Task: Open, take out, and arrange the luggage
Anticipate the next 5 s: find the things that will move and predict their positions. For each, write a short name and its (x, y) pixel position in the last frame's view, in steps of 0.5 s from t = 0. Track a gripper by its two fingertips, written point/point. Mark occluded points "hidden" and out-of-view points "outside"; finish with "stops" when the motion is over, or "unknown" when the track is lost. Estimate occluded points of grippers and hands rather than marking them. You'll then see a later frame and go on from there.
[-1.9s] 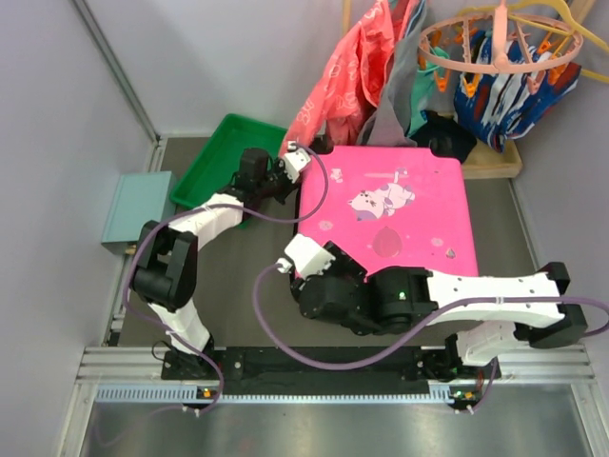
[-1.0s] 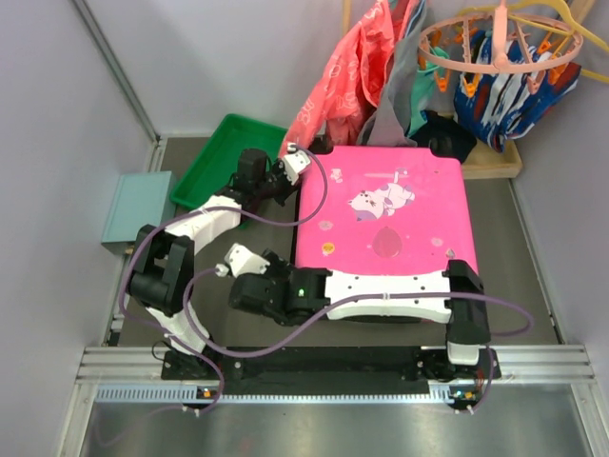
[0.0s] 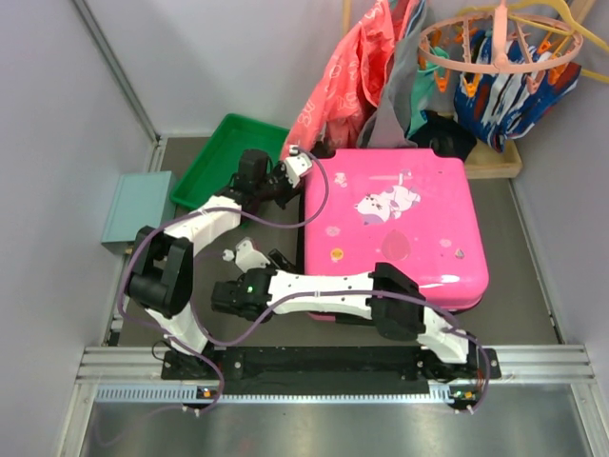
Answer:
pink suitcase: (391, 230) (397, 237) (402, 249) (406, 253) (406, 253) (406, 253) (407, 253) (408, 254) (403, 256) stops
coral printed garment: (348, 82) (347, 85) (342, 92) (340, 96) (340, 96) (340, 96) (340, 96) (340, 95) (345, 95) stops
robot's left gripper: (303, 190)/(303, 190) (300, 191)/(300, 191) (280, 221)/(280, 221) (283, 243)/(287, 264) (293, 236)/(296, 256) (293, 249)/(293, 249) (290, 244)/(290, 244) (290, 235)/(290, 235) (287, 234)/(287, 234) stops
robot's right gripper: (283, 281)/(300, 269) (302, 291)/(303, 290) (320, 337)/(320, 336) (332, 347)/(332, 345) (332, 347)/(332, 345) (331, 347)/(332, 345) (331, 347)/(332, 345) (333, 348)/(334, 346) (285, 332)/(299, 310) (299, 289)/(312, 276) (297, 282)/(309, 270)

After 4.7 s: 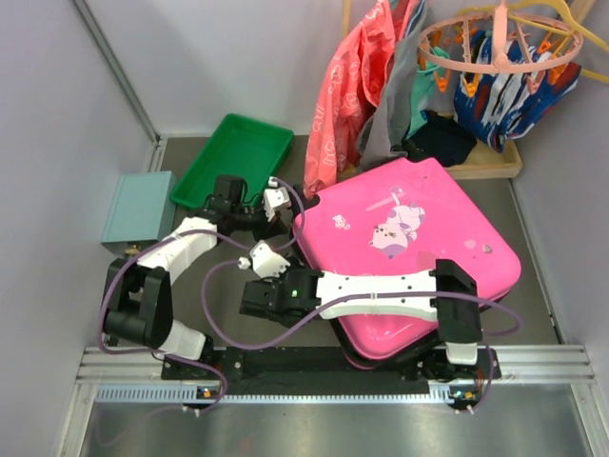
pink suitcase: (402, 256) (402, 256) (401, 256) (390, 261) (368, 263) (376, 258) (376, 258) (373, 259) (371, 259) (369, 258) (366, 257)
grey garment: (391, 97) (391, 97) (391, 97) (388, 99) (381, 103) (381, 103) (379, 104) (377, 104) stops
robot's left gripper: (288, 231)/(288, 231) (288, 230)/(288, 230) (287, 229)/(287, 229) (272, 245)/(272, 245) (246, 267)/(246, 267) (267, 250)/(267, 250) (280, 235)/(280, 235) (276, 241)/(276, 241) (280, 234)/(280, 234) (278, 231)/(278, 231) (276, 230)/(276, 230)
robot's right gripper: (299, 283)/(312, 271) (298, 284)/(310, 271) (304, 276)/(305, 275) (295, 299)/(296, 296) (284, 324)/(284, 320) (305, 329)/(304, 325) (318, 352)/(313, 332) (264, 343)/(257, 302) (255, 296)/(257, 263) (256, 284)/(260, 254) (256, 289)/(257, 269)

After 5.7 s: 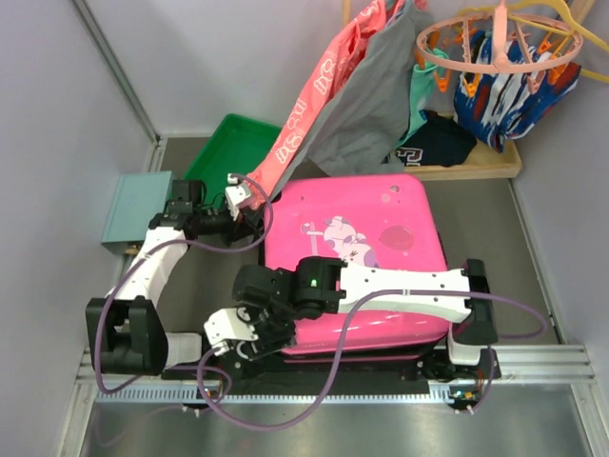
pink suitcase: (353, 267) (359, 265) (361, 265) (361, 264) (358, 261) (357, 257) (358, 254) (363, 253) stops
coral printed garment: (324, 98) (323, 100) (323, 101) (323, 101) (323, 97) (327, 88) (333, 81) (333, 81) (337, 77) (345, 75) (349, 79)
robot's left gripper: (257, 230)/(257, 230) (259, 223)/(259, 223) (262, 222)/(262, 222) (263, 221)/(263, 221) (262, 219)/(262, 219) (261, 218)/(261, 218) (262, 219)/(262, 219) (269, 218)/(269, 218) (272, 219)/(272, 219) stops
robot's right gripper: (271, 351)/(262, 331) (289, 357)/(280, 340) (285, 361)/(274, 327) (301, 211)/(305, 204) (278, 176)/(278, 176) (252, 129)/(253, 129) (252, 162)/(264, 152) (253, 176)/(266, 170) (228, 153)/(228, 153) (224, 130)/(224, 130) (280, 90)/(280, 90)

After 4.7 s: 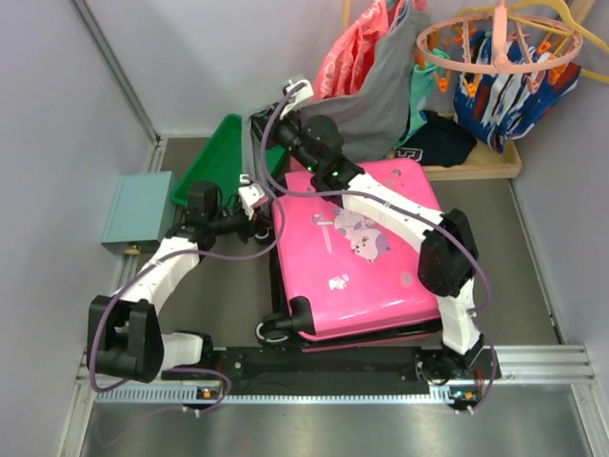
grey garment: (354, 107) (361, 100) (369, 98) (377, 96) (375, 100) (371, 102) (367, 106) (365, 107) stops
robot's left gripper: (273, 223)/(273, 223) (275, 224)/(275, 224) (275, 224)/(275, 224) (275, 224)/(275, 224) (275, 225)/(275, 225) (275, 225)/(275, 225) (265, 223)/(265, 223) (263, 213)/(263, 213) (263, 206)/(263, 206) stops
robot's right gripper: (245, 115)/(245, 114) (315, 70)/(315, 70) (345, 57)/(345, 57) (280, 146)/(296, 122) (258, 191)/(273, 167) (256, 198)/(261, 183) (259, 208)/(259, 208) (265, 220)/(265, 219) (268, 286)/(265, 259) (284, 326)/(274, 286) (289, 342)/(282, 303)

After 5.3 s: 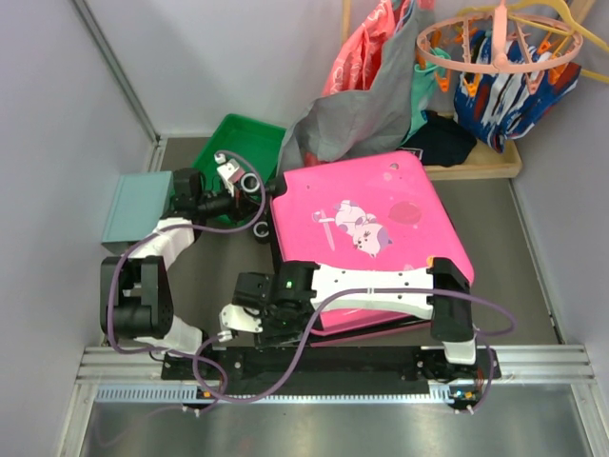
pink suitcase: (368, 247) (379, 253) (389, 261) (389, 266) (385, 264) (377, 264) (374, 265) (374, 265) (371, 267) (368, 274) (368, 257)
robot's left gripper: (262, 205)/(262, 205) (265, 207)/(265, 207) (281, 205)/(281, 205) (280, 212)/(280, 212) (275, 218)/(275, 218) (263, 233)/(263, 233) (260, 230)/(260, 230) (260, 229)/(260, 229) (262, 228)/(262, 228) (275, 233)/(275, 233) (291, 202)/(291, 202)
robot's right gripper: (291, 339)/(287, 320) (298, 348)/(293, 329) (329, 382)/(321, 363) (340, 393)/(330, 371) (287, 362)/(273, 314) (275, 280)/(266, 239) (255, 281)/(238, 246) (248, 270)/(241, 258) (245, 288)/(234, 271) (245, 313)/(231, 297) (252, 364)/(251, 363)

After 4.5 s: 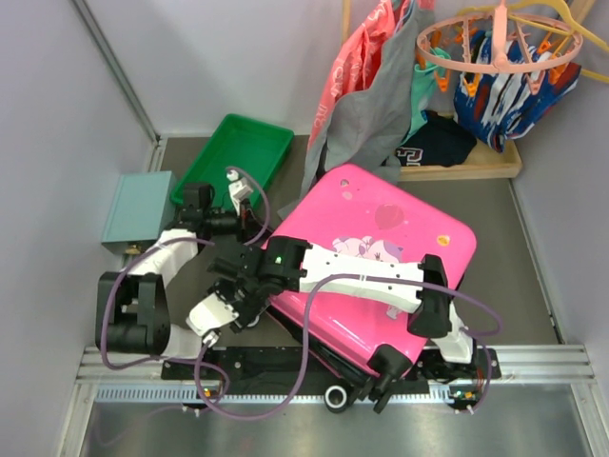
pink suitcase: (368, 274) (368, 255) (367, 258) (367, 259) (371, 254) (375, 248) stops
robot's left gripper: (277, 233)/(277, 233) (291, 201)/(291, 201) (283, 209)/(283, 209) (274, 229)/(274, 229) (274, 236)/(274, 236) (285, 226)/(285, 226) (301, 217)/(301, 217) (274, 177)/(290, 194) (278, 200)/(287, 225) (280, 229)/(291, 260) (281, 248)/(296, 278)
robot's right gripper: (245, 313)/(231, 297) (253, 364)/(252, 364) (270, 321)/(260, 295) (416, 204)/(456, 201) (453, 219)/(483, 245) (444, 207)/(470, 230) (451, 187)/(481, 205) (452, 203)/(485, 224) (456, 221)/(489, 244) (446, 217)/(475, 240) (447, 216)/(476, 239)

